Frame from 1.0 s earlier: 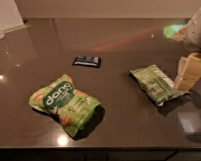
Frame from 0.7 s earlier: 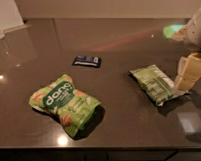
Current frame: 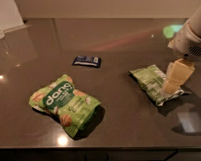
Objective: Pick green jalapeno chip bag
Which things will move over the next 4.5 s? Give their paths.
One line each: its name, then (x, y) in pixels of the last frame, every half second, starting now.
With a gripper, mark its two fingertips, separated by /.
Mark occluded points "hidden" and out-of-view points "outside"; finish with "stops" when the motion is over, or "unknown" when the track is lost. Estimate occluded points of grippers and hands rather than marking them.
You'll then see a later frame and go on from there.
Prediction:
green jalapeno chip bag: (157, 84) (157, 84) (157, 84) (157, 84) (157, 84) (157, 80) (158, 77) (158, 72) (159, 63) (163, 51)
robot gripper: (165, 95)/(169, 46) (158, 101)/(168, 56) (154, 104)/(167, 64) (153, 104)/(167, 68) (153, 102)/(167, 69) (153, 98)/(164, 73) (156, 90)/(162, 77) (160, 80)/(162, 75) (162, 68)/(164, 64) (167, 56)/(169, 53)

